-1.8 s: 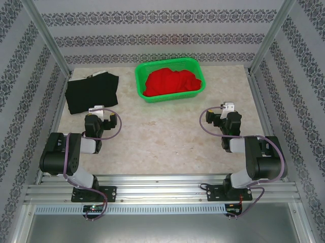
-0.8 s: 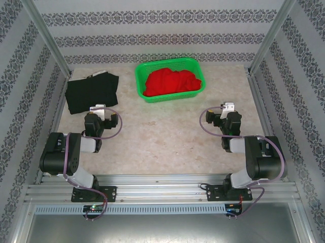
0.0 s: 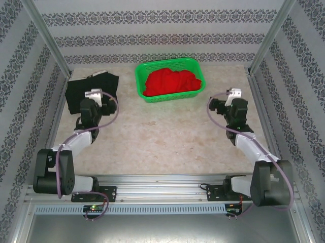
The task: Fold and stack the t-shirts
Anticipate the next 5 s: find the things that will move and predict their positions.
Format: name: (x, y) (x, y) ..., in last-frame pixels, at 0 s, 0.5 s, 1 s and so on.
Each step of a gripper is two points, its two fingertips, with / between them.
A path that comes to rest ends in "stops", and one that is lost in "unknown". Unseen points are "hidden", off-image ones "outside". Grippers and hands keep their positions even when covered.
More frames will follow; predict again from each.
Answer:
red t-shirt: (171, 83) (171, 83) (170, 83) (169, 82) (171, 85) (178, 89) (184, 94) (177, 103) (159, 114) (175, 96) (181, 90)
green plastic basket: (170, 79) (170, 79) (169, 79) (168, 79) (171, 81) (183, 82) (195, 84) (205, 84) (213, 83) (229, 78) (234, 78)
robot's left gripper: (94, 100)/(112, 99) (121, 91)/(135, 85) (129, 94)/(142, 87) (136, 92)/(141, 90) (139, 92)/(141, 91) (148, 92)/(150, 91) (172, 88)/(179, 85) (132, 62)/(142, 53) (103, 58)/(117, 50) (101, 80)/(116, 72) (120, 106)/(133, 101)
robot's right gripper: (214, 98)/(232, 99) (187, 77)/(202, 80) (176, 81)/(189, 87) (172, 78)/(185, 84) (176, 85)/(183, 88) (184, 68)/(185, 68) (194, 47)/(194, 48) (160, 96)/(160, 96) (176, 85)/(176, 85) (201, 66)/(201, 66) (173, 66)/(174, 66)

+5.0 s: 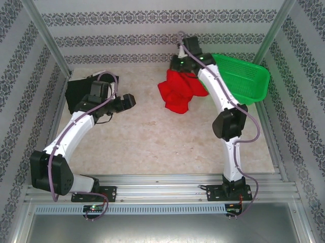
red t-shirt: (181, 90) (174, 99) (167, 109) (160, 118) (159, 118) (158, 118) (153, 115) (149, 112) (147, 107) (148, 108) (153, 110)
robot's left gripper: (120, 107)/(133, 101) (97, 79)/(112, 73) (115, 108)/(129, 103) (124, 141)/(136, 138) (129, 143)/(137, 142) (134, 132)/(134, 132) (124, 102)/(124, 102) (124, 89)/(124, 89) (126, 74)/(126, 74) (121, 77)/(121, 77) (121, 86)/(121, 86)
robot's right gripper: (172, 66)/(173, 66) (161, 60)/(162, 60) (186, 107)/(192, 113) (175, 116)/(190, 121) (180, 140)/(195, 144) (178, 147)/(188, 149) (186, 129)/(186, 130) (177, 119)/(186, 122) (154, 130)/(164, 131) (168, 126)/(168, 126) (187, 99)/(188, 99)

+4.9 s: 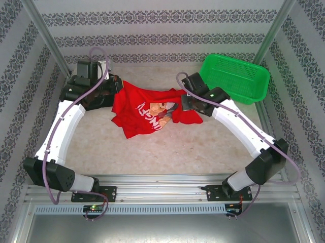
red t-shirt: (152, 109) (154, 113) (155, 114) (155, 114) (155, 114) (152, 114) (151, 114) (151, 114) (151, 114) (142, 110) (148, 97)
robot's left gripper: (121, 83)/(121, 83) (117, 105)/(117, 105) (117, 117)/(117, 117) (117, 116)/(117, 116) (116, 115)/(116, 115) (114, 114)/(114, 114) (114, 112)/(114, 112) (115, 112)/(115, 112) (115, 112)/(115, 112) (106, 101)/(106, 101) (87, 57)/(87, 57)
robot's right gripper: (188, 102)/(188, 102) (163, 133)/(166, 131) (179, 139)/(188, 140) (181, 139)/(188, 141) (182, 134)/(183, 134) (181, 119)/(181, 119) (171, 111)/(176, 113) (175, 112)/(181, 115) (169, 115)/(174, 119) (183, 103)/(183, 104) (217, 72)/(217, 72)

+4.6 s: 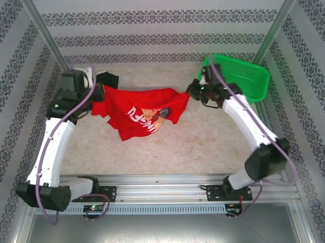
red t-shirt: (140, 109) (150, 94) (156, 82) (159, 76) (172, 59) (187, 47) (189, 79) stops
robot's left gripper: (101, 89)/(101, 89) (85, 52)/(86, 52) (69, 36)/(69, 36) (85, 14)/(85, 14) outside outside (101, 60)/(103, 59) (180, 100)/(187, 99) (196, 110)/(205, 110) (191, 113)/(201, 114) (192, 112)/(201, 113)
robot's right gripper: (188, 92)/(188, 92) (221, 68)/(222, 69) (238, 49)/(238, 49) (230, 35)/(230, 35) (228, 4)/(228, 4) outside (217, 62)/(217, 63) (223, 66)/(224, 66) (222, 68)/(222, 69) (217, 79)/(217, 79) (211, 87)/(212, 87)

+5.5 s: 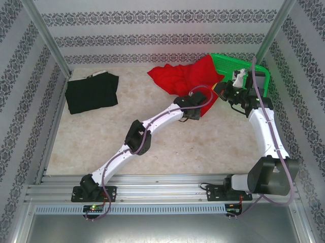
red t-shirt: (189, 80) (191, 81) (192, 82) (193, 83) (192, 85) (191, 86) (191, 87) (191, 87) (188, 84) (183, 78) (176, 75)
robot's left gripper: (190, 114)/(193, 115) (188, 114)/(192, 115) (205, 105)/(207, 104) (202, 109)/(204, 109) (179, 117)/(181, 117) (169, 114)/(177, 114) (167, 116)/(174, 116) (168, 117)/(172, 118) (169, 120)/(169, 120) (128, 58)/(128, 58) (80, 27)/(80, 27)
robot's right gripper: (212, 88)/(213, 88) (228, 88)/(228, 89) (230, 82)/(230, 82) (237, 75)/(237, 75) (235, 73)/(235, 73) (234, 76)/(234, 76) (233, 77)/(234, 77) (234, 77)/(234, 77) (233, 77)/(233, 77) (239, 56)/(239, 56) (261, 20)/(261, 20)

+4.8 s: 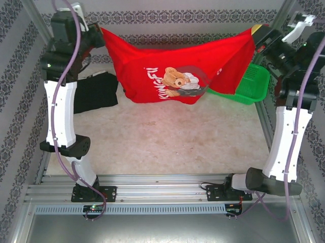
red t-shirt: (178, 70) (173, 81) (155, 56) (137, 29) (135, 32) (144, 35) (148, 29) (141, 37) (156, 90) (159, 108) (159, 114)
robot's left gripper: (96, 29)/(96, 29) (70, 22)/(70, 22) (55, 1)/(55, 1) outside outside outside outside (51, 14)/(51, 14) (87, 104)/(87, 104) (92, 131)/(92, 131) (80, 135)/(80, 135)
robot's right gripper: (255, 28)/(255, 28) (243, 17)/(244, 17) outside outside outside outside outside (219, 21)/(219, 22) (213, 106)/(213, 106) (215, 134)/(216, 135) (223, 152)/(223, 152)

